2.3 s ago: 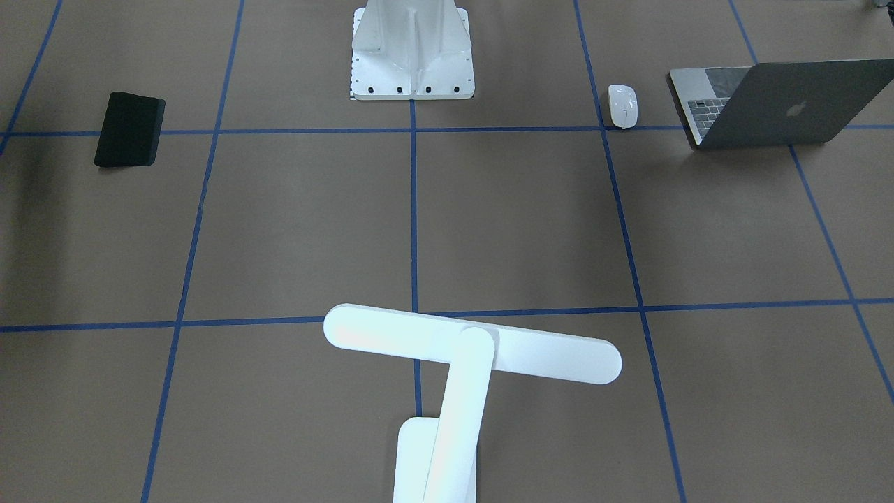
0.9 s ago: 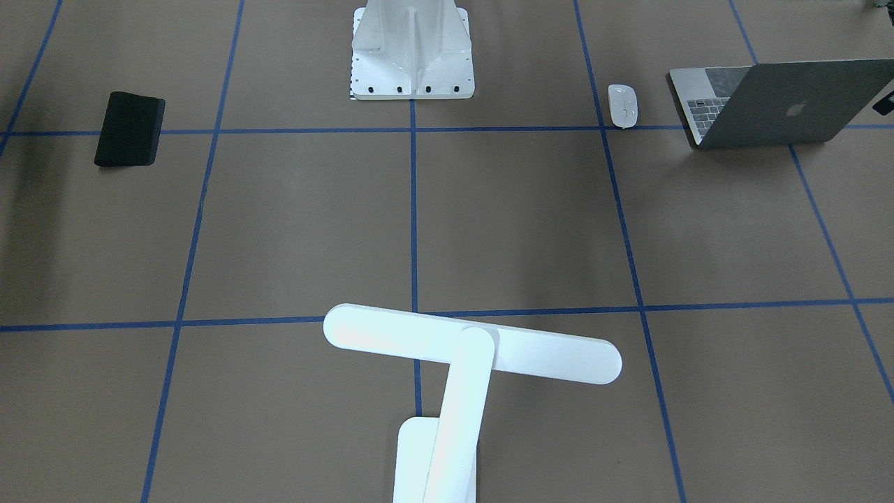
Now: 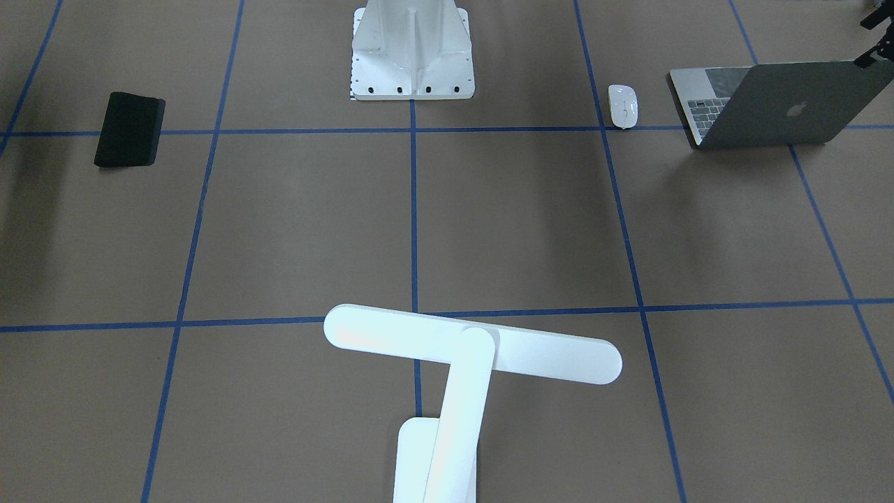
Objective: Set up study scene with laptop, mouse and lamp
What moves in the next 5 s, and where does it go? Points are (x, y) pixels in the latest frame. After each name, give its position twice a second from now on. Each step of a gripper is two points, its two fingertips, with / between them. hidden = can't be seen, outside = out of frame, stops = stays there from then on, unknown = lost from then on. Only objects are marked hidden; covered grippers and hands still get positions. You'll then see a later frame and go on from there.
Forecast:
grey laptop: (777, 103) (777, 103) (777, 103) (777, 103) (787, 101) (789, 138) (790, 178) (777, 212) (718, 221) (666, 239) (618, 261)
robot's left gripper: (862, 29)/(857, 64) (861, 35)/(857, 71) (862, 48)/(859, 83) (863, 68)/(863, 99) (855, 95)/(856, 98) (854, 115)/(854, 117) (870, 149)/(870, 152) (883, 198)/(884, 201) (805, 208)/(806, 211) (726, 221)/(727, 225) (685, 254)/(685, 258)

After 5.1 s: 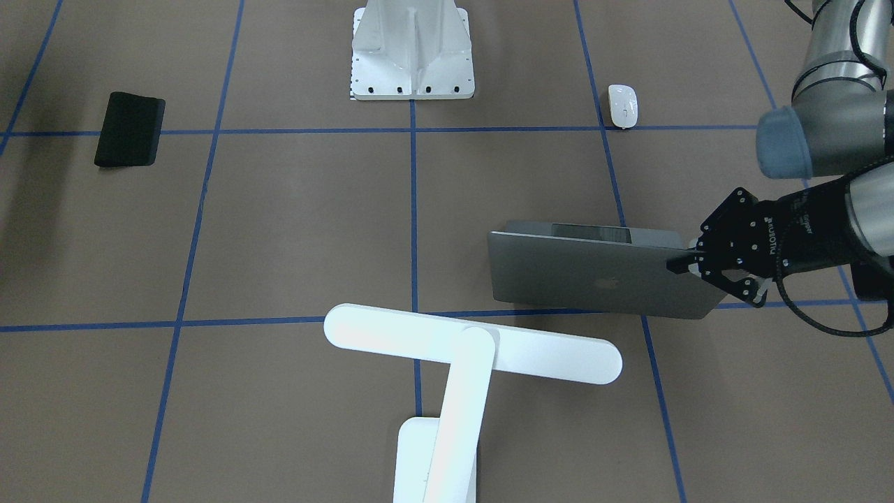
grey laptop: (603, 268) (567, 281) (540, 294) (513, 306) (486, 319) (483, 333) (481, 347) stops
robot's left gripper: (670, 263)/(670, 267) (624, 288)/(624, 292) (598, 329)/(598, 333) (564, 331)/(564, 335) (534, 343)/(535, 347) (535, 361)/(536, 365) (570, 326)/(573, 363) (707, 284)/(708, 328) (809, 273)/(810, 300) (879, 244)/(877, 256) outside

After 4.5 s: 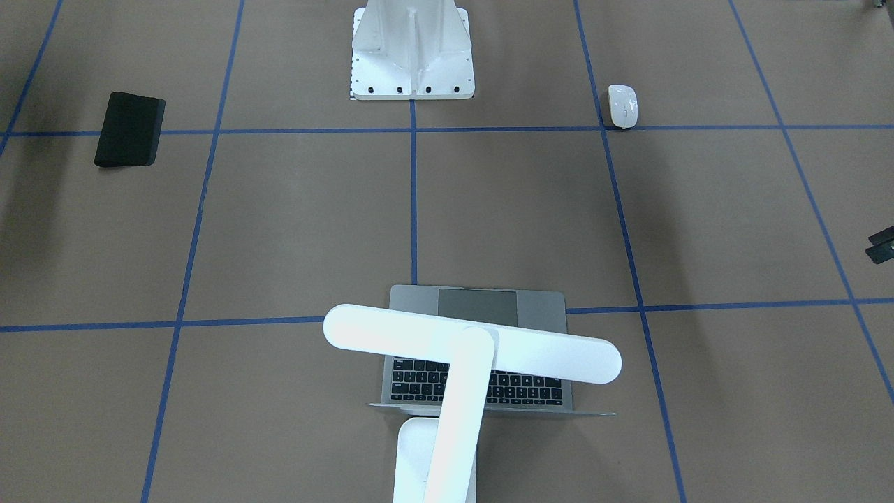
black mouse pad: (130, 130) (130, 130) (130, 130) (130, 130) (130, 130) (130, 130) (130, 130) (131, 131) (135, 135) (141, 141) (174, 169)
robot's left gripper: (873, 245)/(871, 257) outside outside outside outside outside outside outside stops
robot's right gripper: outside outside outside outside (83, 136)/(43, 139) (121, 121)/(78, 126) (132, 117)/(86, 121) (127, 118)/(95, 120) (113, 118)/(111, 118) (116, 119)/(115, 119) (139, 146)/(138, 146)

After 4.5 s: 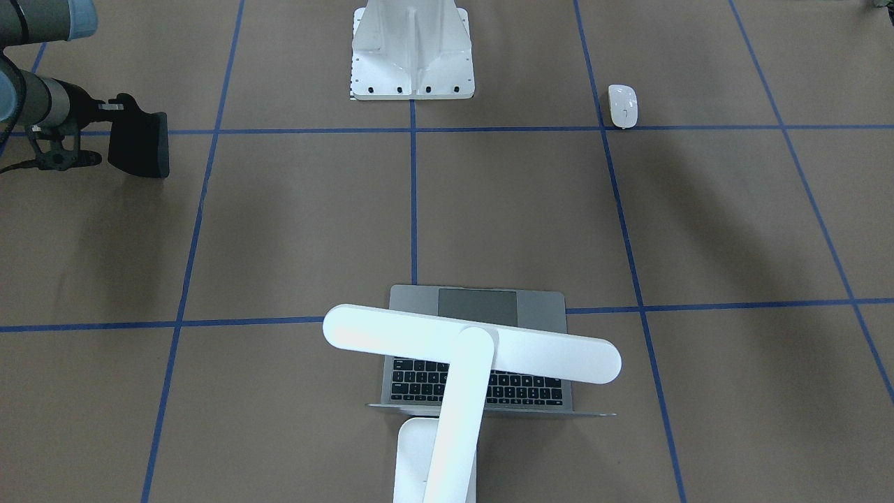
black mouse pad: (140, 140) (172, 168) (205, 196) (238, 224) (276, 275) (309, 320) (309, 329) stops
robot's left gripper: outside outside outside outside outside outside outside outside (834, 150)/(805, 152) (752, 138)/(719, 145) (688, 136)/(650, 142)
robot's right gripper: (115, 118)/(115, 118) (137, 145)/(136, 146) (188, 157)/(187, 157) (239, 193)/(238, 193) (279, 234)/(278, 234) (294, 266)/(273, 270) (284, 261)/(229, 269) (227, 256)/(171, 258) (148, 250)/(90, 255) (73, 232)/(12, 241) outside

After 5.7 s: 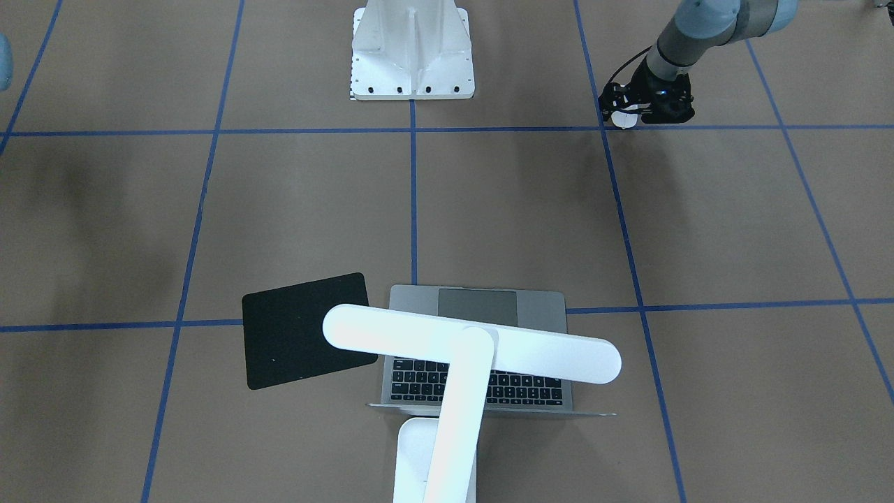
white computer mouse: (623, 106) (628, 108) (632, 110) (623, 103) (557, 132) (479, 169) (403, 207) (381, 242) (360, 277) (345, 303) (345, 312)
robot's left gripper: (643, 117)/(604, 118) (649, 109)/(610, 109) (641, 110)/(615, 110) (630, 103)/(605, 102) (561, 136)/(535, 132) (480, 174)/(449, 170) (412, 214)/(378, 211) (355, 254)/(321, 254) (355, 284)/(321, 285) (362, 298)/(326, 299) (369, 275)/(313, 273)

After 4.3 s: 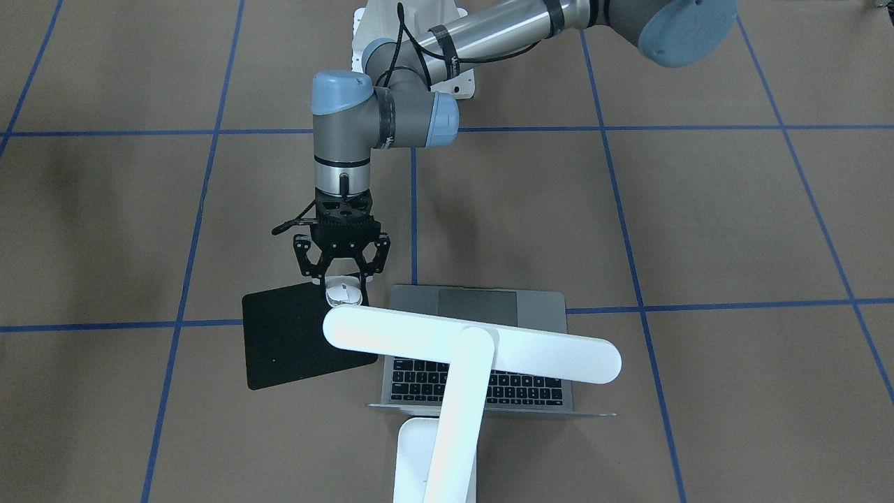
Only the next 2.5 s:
white computer mouse: (345, 300) (345, 309) (345, 317) (345, 326) stops
robot's left gripper: (360, 296)/(325, 297) (366, 287)/(311, 288) (405, 224)/(350, 219) (509, 148)/(453, 146) (675, 168)/(615, 172) (830, 188)/(766, 188)

